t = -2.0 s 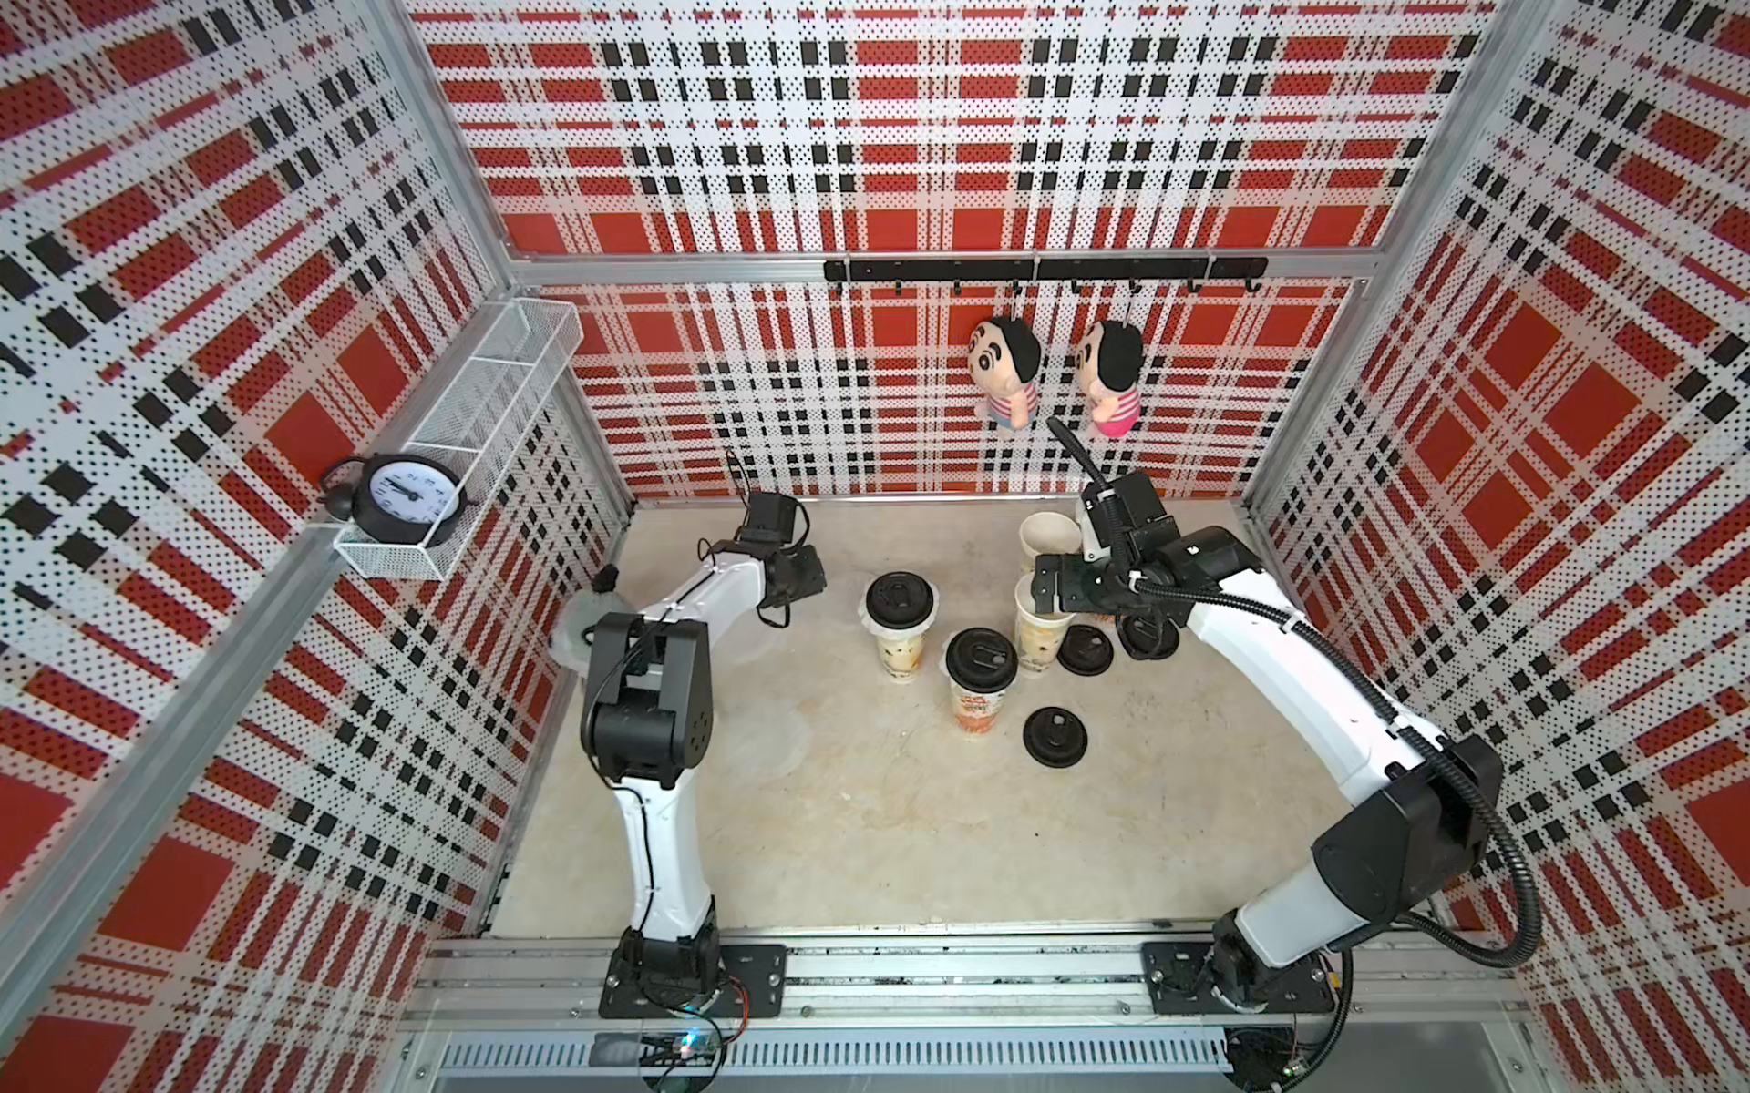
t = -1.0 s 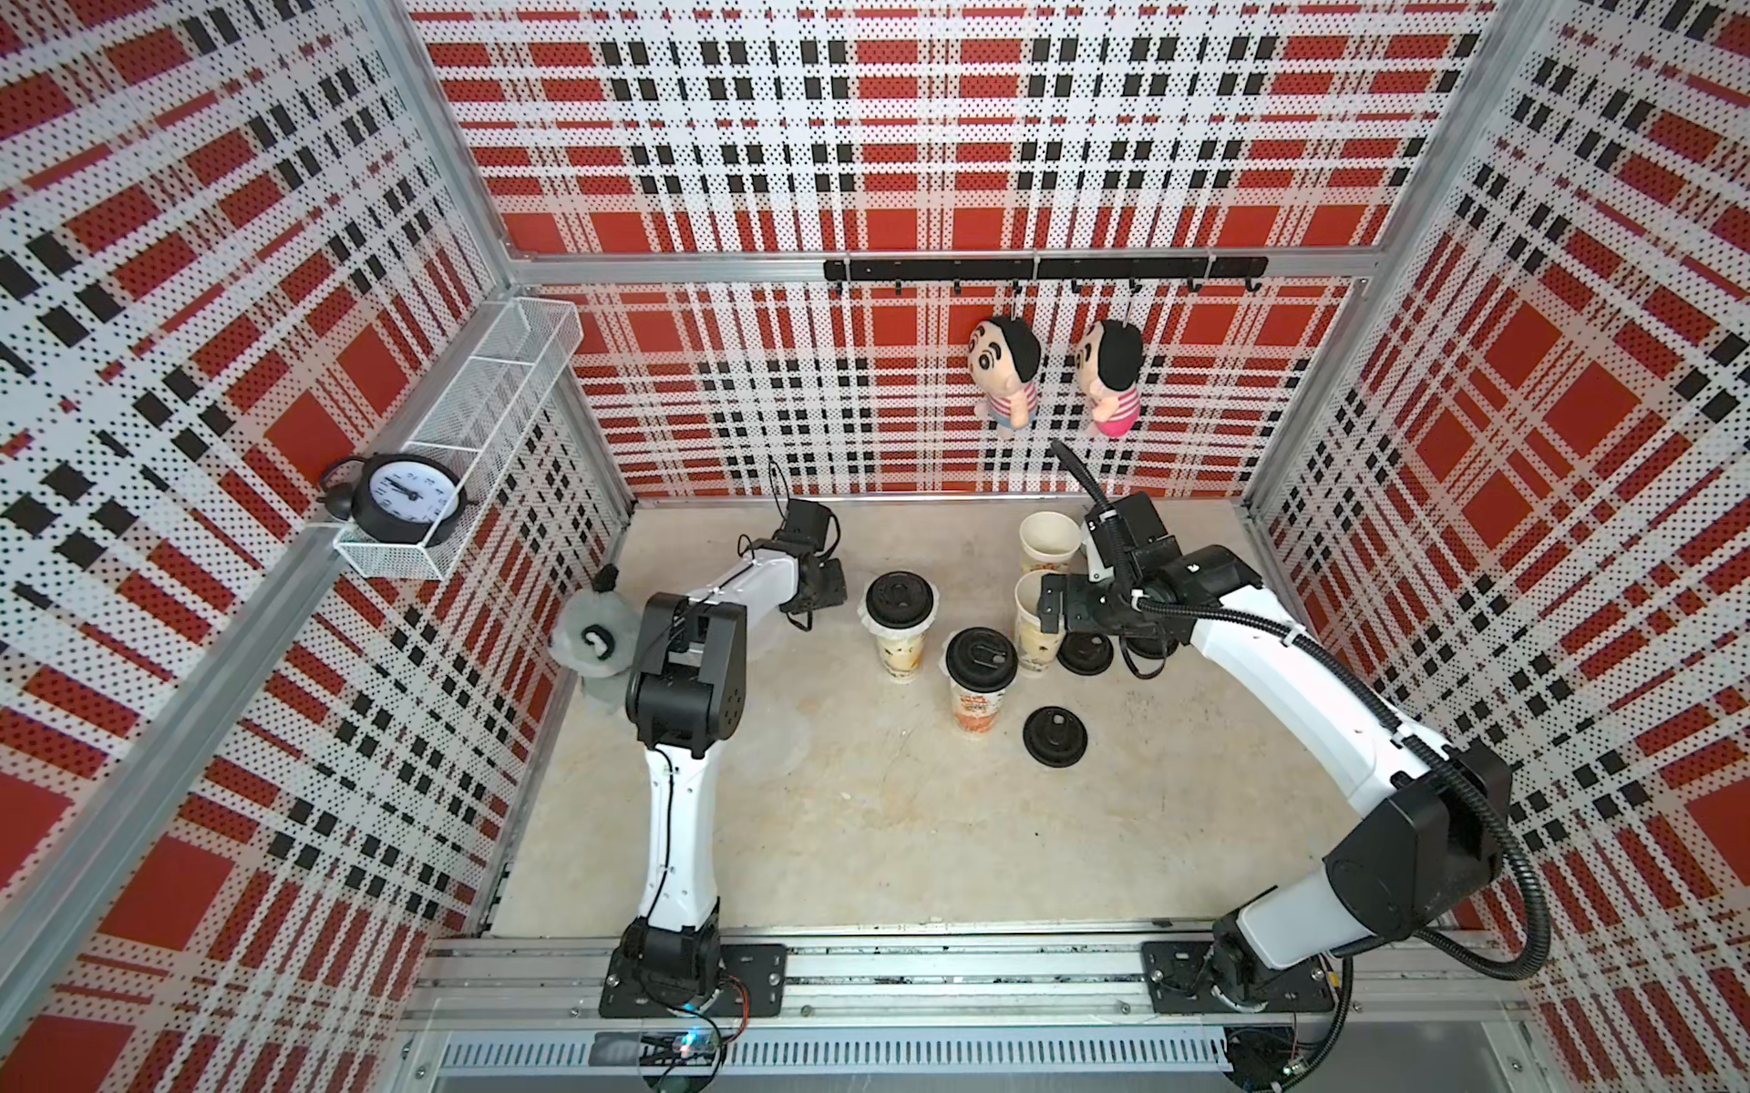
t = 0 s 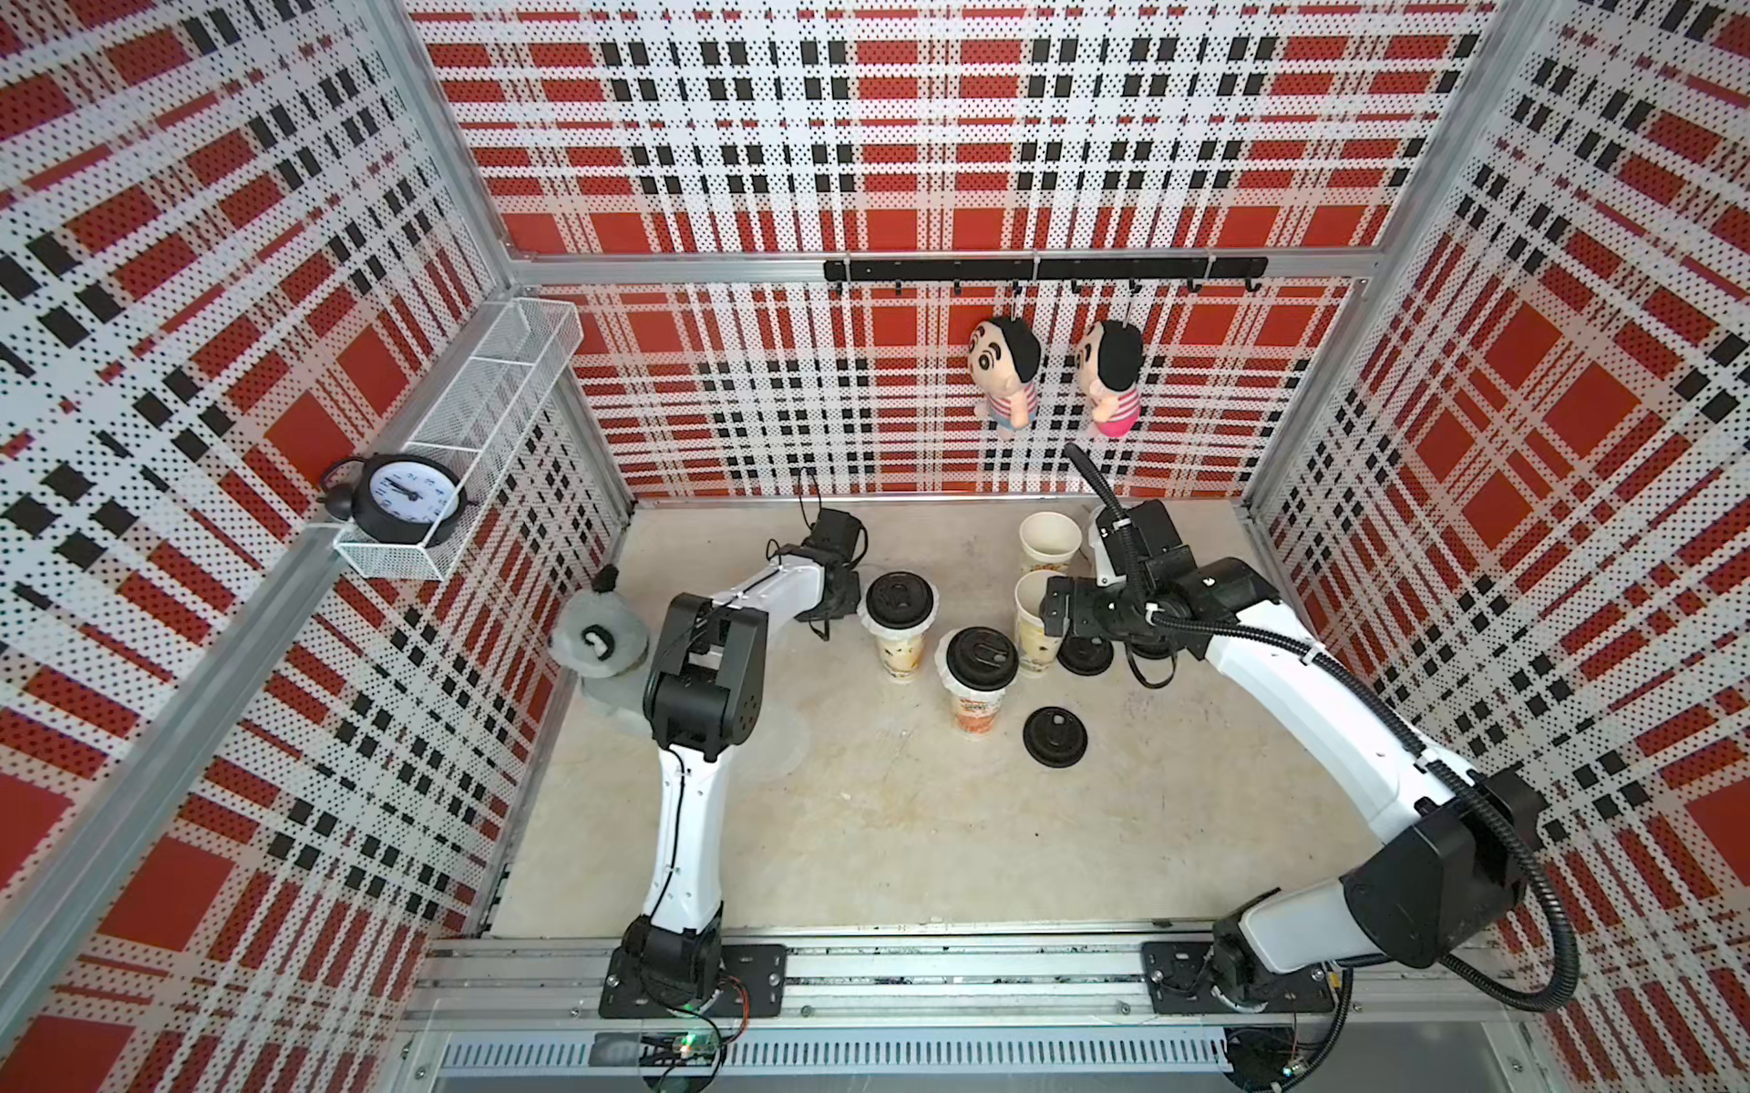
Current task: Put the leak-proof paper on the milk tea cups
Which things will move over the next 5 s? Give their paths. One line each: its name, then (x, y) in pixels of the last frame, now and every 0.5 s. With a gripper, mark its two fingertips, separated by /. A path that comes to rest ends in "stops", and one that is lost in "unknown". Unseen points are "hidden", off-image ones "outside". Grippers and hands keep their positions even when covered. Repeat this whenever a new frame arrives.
translucent round leak-proof paper: hidden hidden hidden hidden (1061, 534) (1077, 575) (1055, 582) (1052, 582) (1050, 570) (1060, 562) (1099, 577)
robot's left gripper: (829, 606)/(830, 605) (797, 593)/(799, 593) (806, 499)/(808, 499) (976, 466)/(978, 467) (1048, 519)/(1050, 520) (1062, 565)/(1063, 565) (1019, 562)/(1021, 562) (1015, 571)/(1017, 571) (1004, 573)/(1006, 573) (1057, 545)/(1058, 545) (1092, 557)/(1093, 558)
robot's right gripper: (1045, 609)/(1115, 615) (1046, 607)/(1116, 613) (1060, 600)/(1130, 609) (1088, 606)/(1156, 621) (1114, 615)/(1182, 635) stops

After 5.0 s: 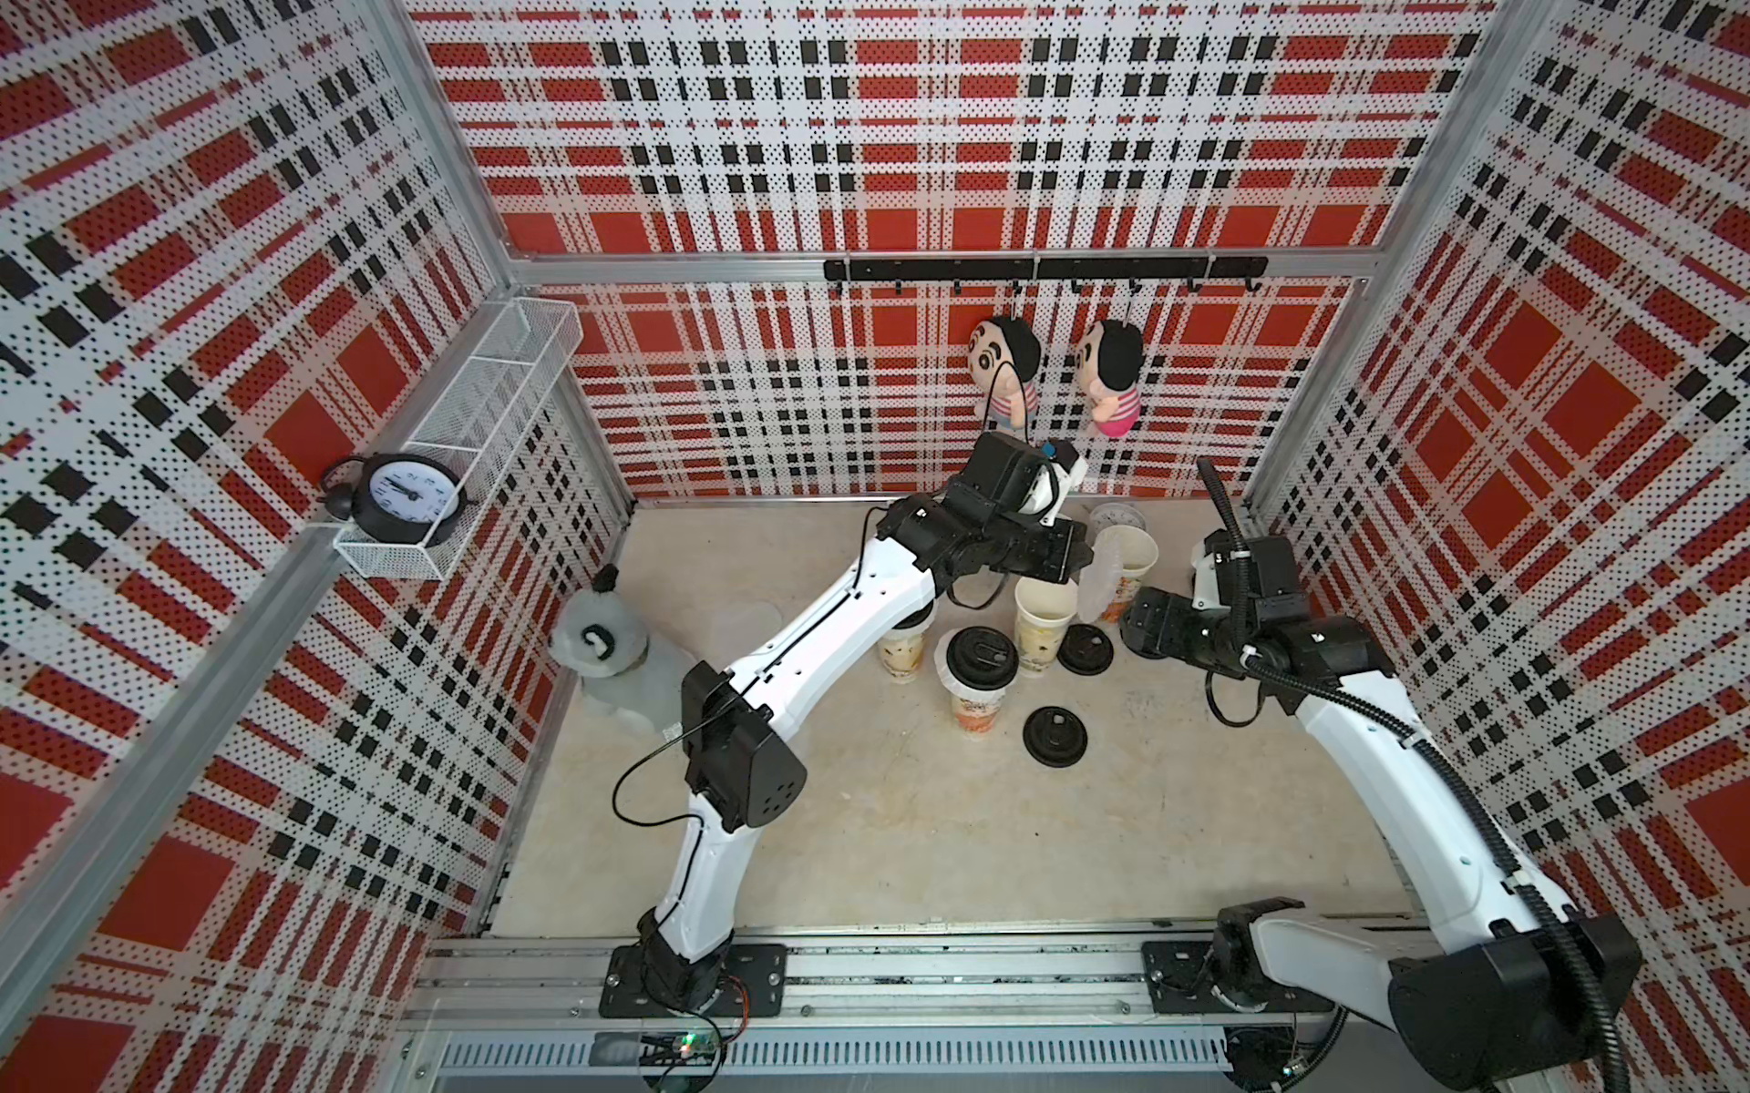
translucent round leak-proof paper: (1099, 577) (1099, 582) (1058, 587) stops
robot's left gripper: (1092, 557)/(1093, 558) (1078, 560)/(1080, 560) (1032, 569)/(1034, 569) (1023, 576)/(1024, 576) (1015, 581)/(1023, 582) (1008, 580)/(1017, 581) (997, 570)/(1019, 573) (969, 510)/(1003, 514) stops

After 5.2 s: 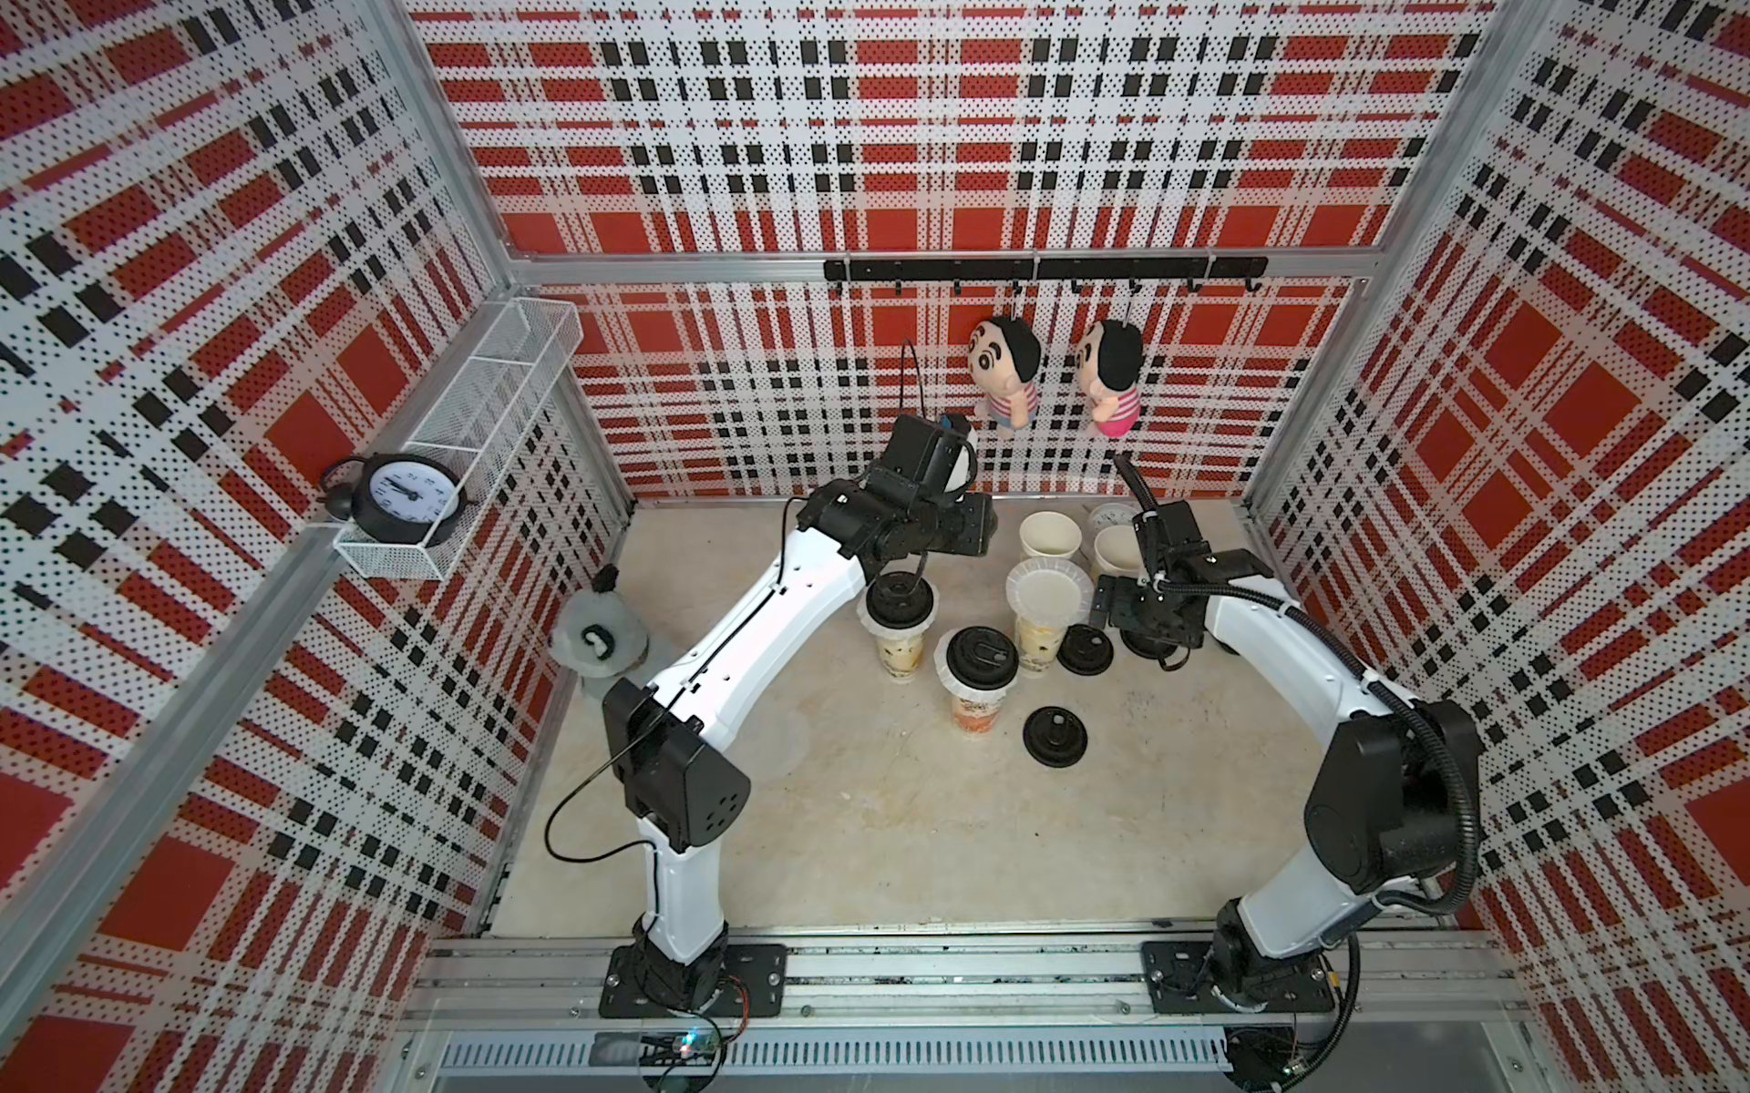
black cup lid: (1148, 634) (1148, 634) (1148, 634) (1148, 634) (1151, 636) (1162, 645) (1176, 678) stops
robot's left gripper: (962, 519)/(996, 522) (950, 526)/(987, 530) (943, 543)/(982, 547) (949, 554)/(987, 559) (950, 556)/(988, 561) (948, 561)/(986, 565) (944, 563)/(982, 567) stops
robot's right gripper: (1097, 613)/(1163, 627) (1139, 648)/(1210, 669) (1128, 635)/(1190, 658) (1160, 627)/(1213, 650) (1160, 630)/(1211, 653) (1176, 643)/(1231, 666) (1183, 668)/(1242, 694) (1150, 654)/(1209, 679) (1150, 660)/(1210, 682) stops

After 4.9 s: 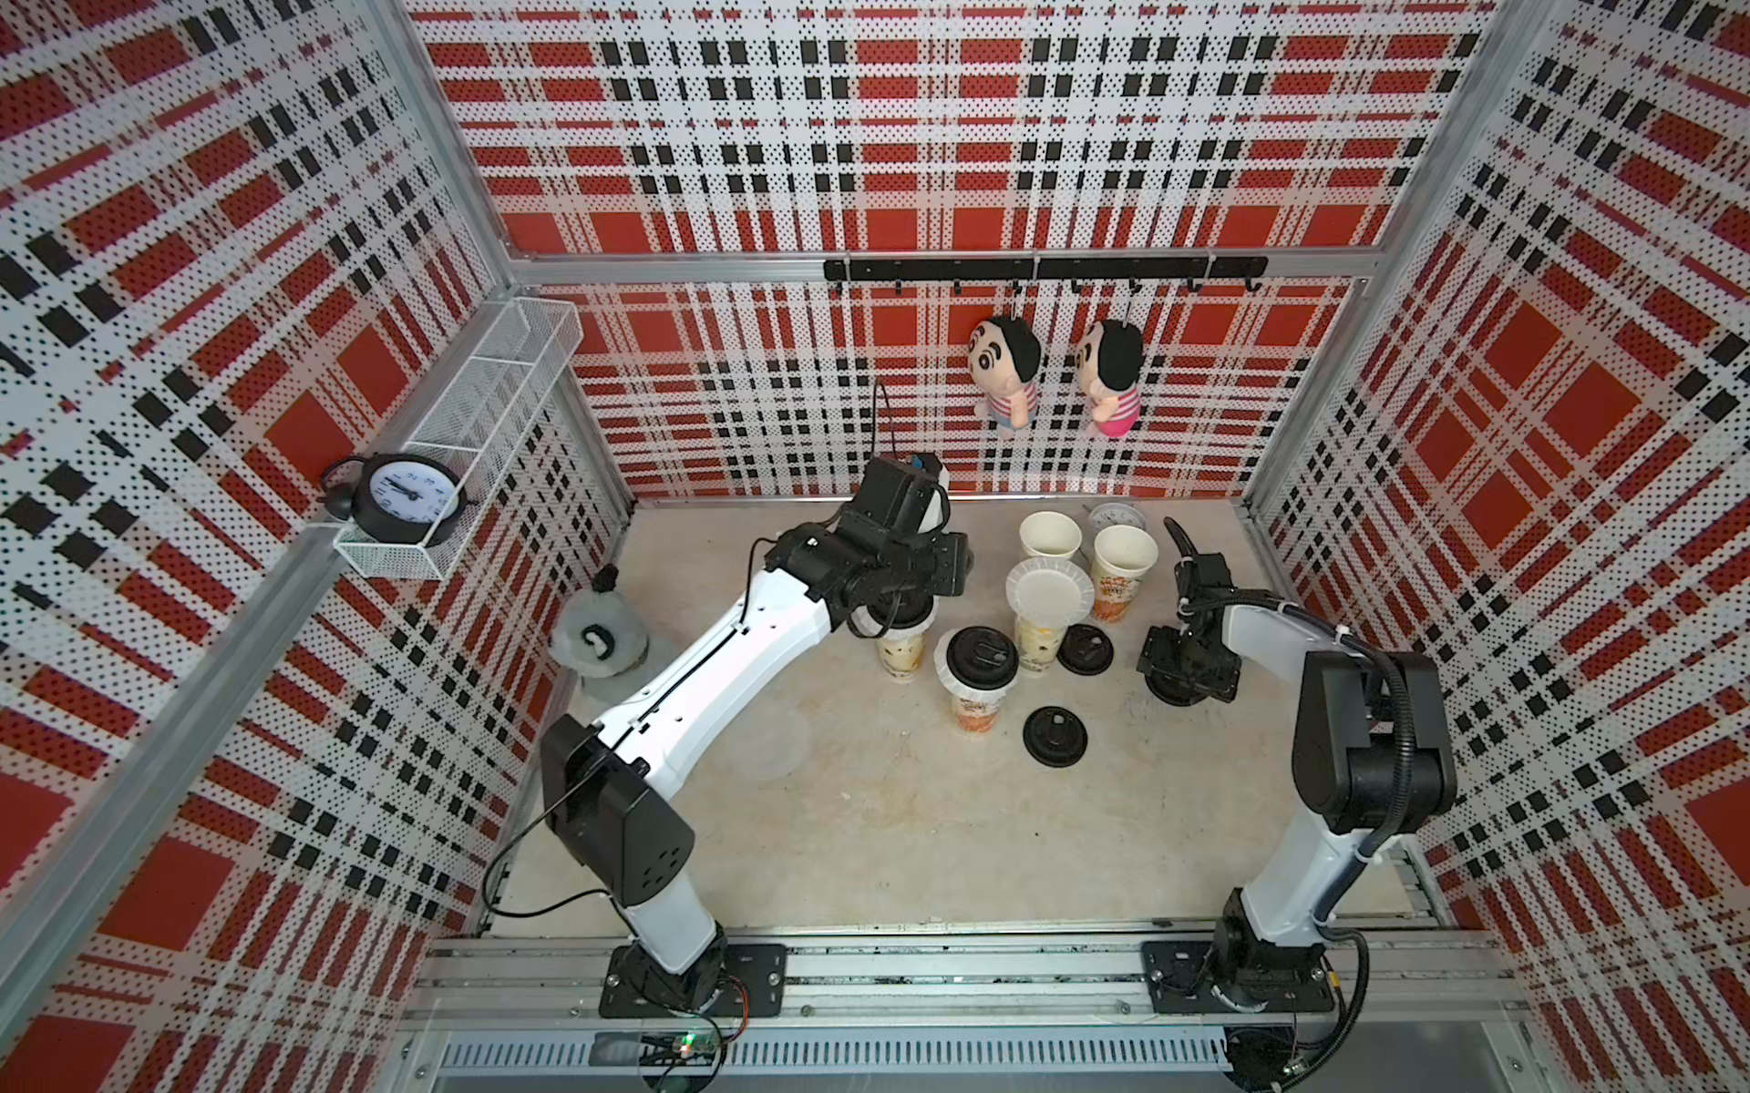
black cup lid: (1176, 680) (1178, 680) (1178, 680) (1192, 661) (1105, 560) (1059, 579) (1053, 582) stops
robot's right gripper: (1152, 669)/(1207, 689) (1155, 671)/(1207, 691) (1157, 670)/(1205, 688) (1171, 650)/(1222, 667) (1090, 560)/(1144, 560) (1038, 581)/(1087, 572) (1034, 586)/(1082, 577) (1031, 591)/(1078, 581) stops

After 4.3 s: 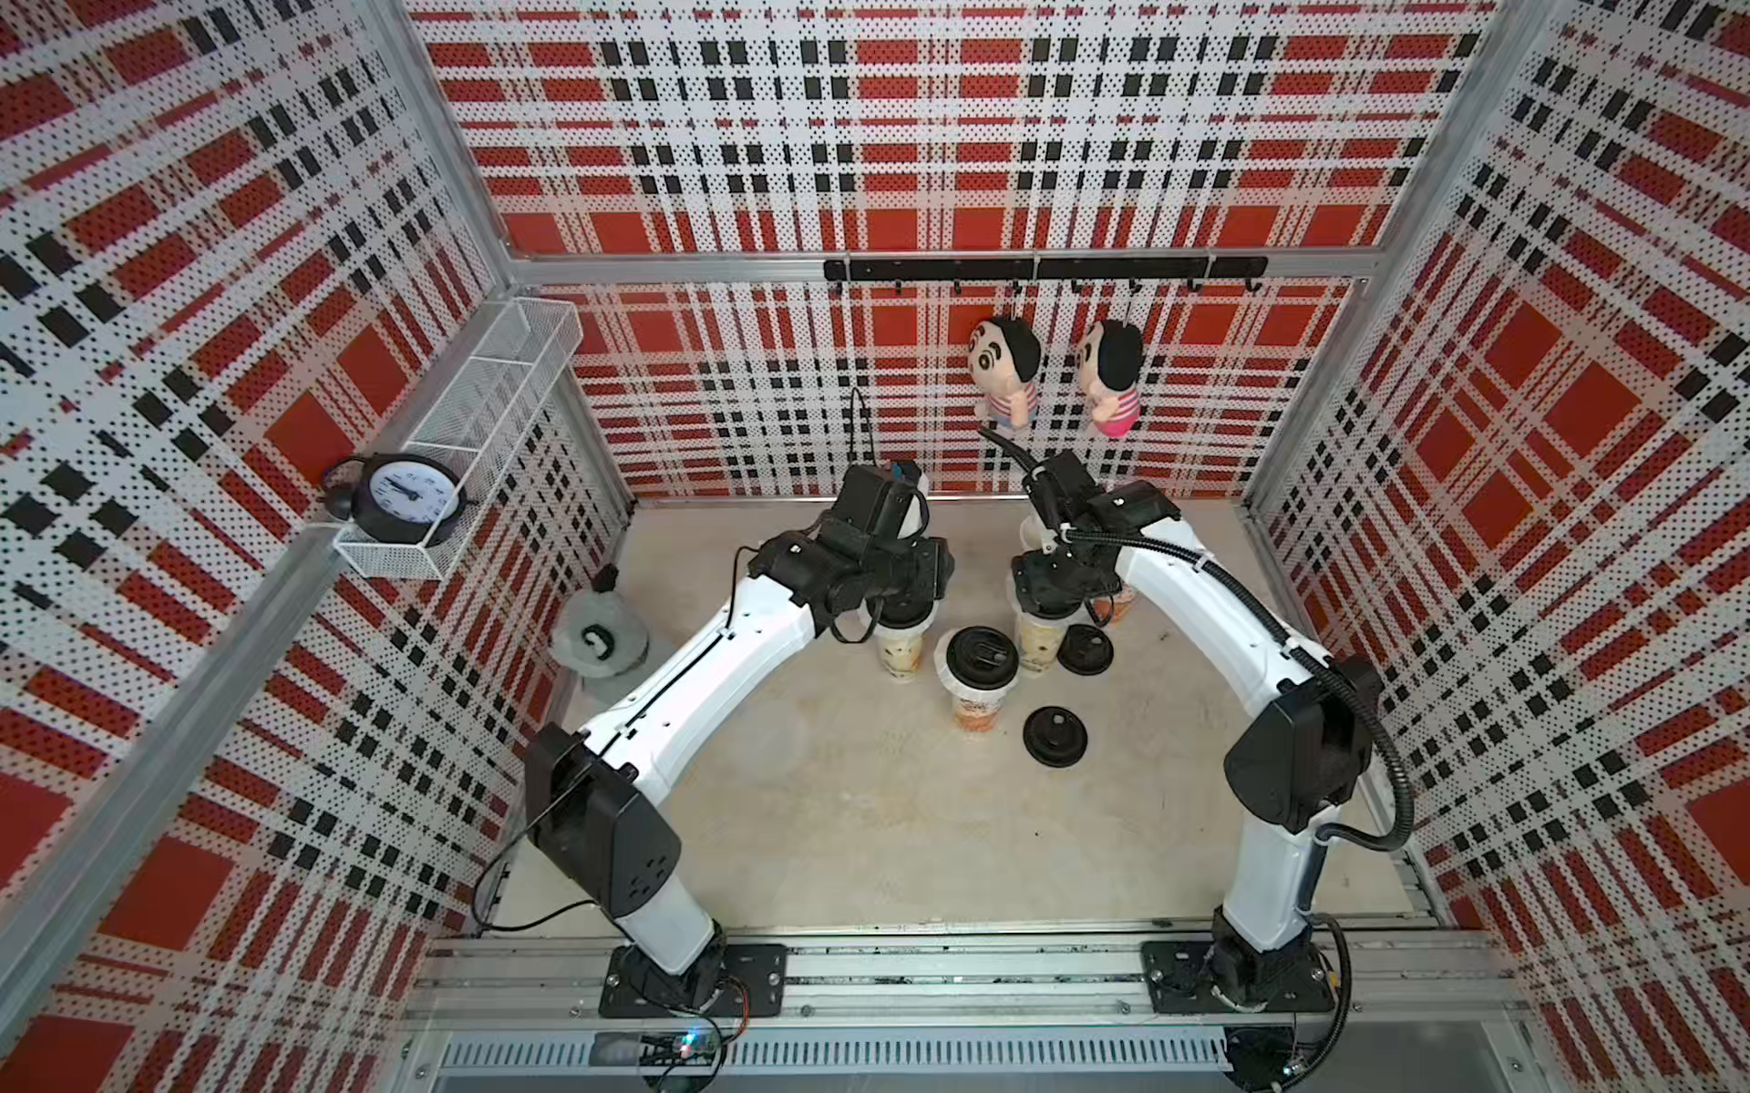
robot's left gripper: (917, 562)/(952, 565) (917, 562)/(953, 565) (937, 531)/(975, 536) (1001, 555)/(1043, 574) stops
robot's right gripper: (1025, 596)/(1079, 586) (1023, 597)/(1081, 585) (1026, 579)/(1088, 573) (1147, 575)/(1210, 595) (1133, 608)/(1191, 628) (1131, 608)/(1189, 628) (1130, 608)/(1188, 628) (1123, 608)/(1176, 627) (1091, 592)/(1135, 605) stops

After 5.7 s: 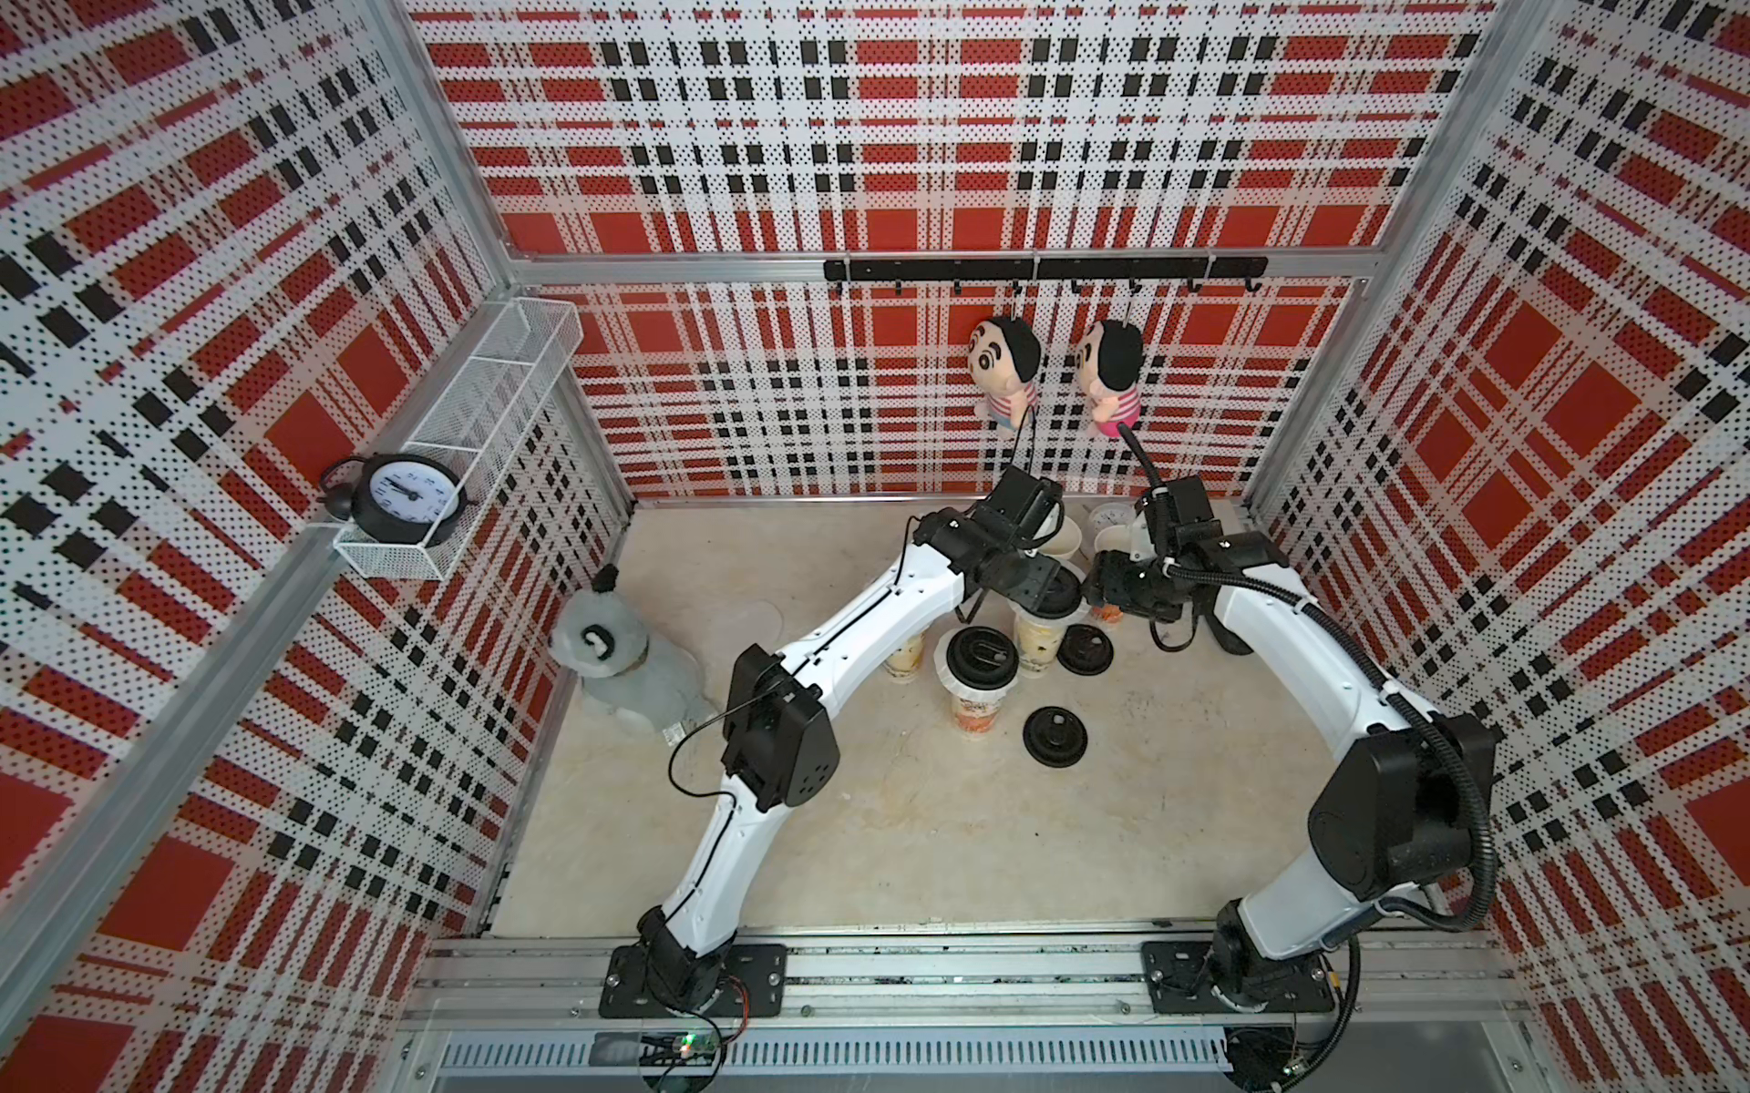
robot's left gripper: (1005, 561)/(1044, 582) (1005, 561)/(1044, 582) (1005, 563)/(1043, 583) (1005, 565)/(1043, 585) (1006, 566)/(1043, 586) (1006, 567)/(1042, 586) (1006, 567)/(1043, 587) (1006, 567)/(1043, 587) (1008, 564)/(1045, 584) (983, 558)/(1009, 568) (1009, 573)/(1031, 583)

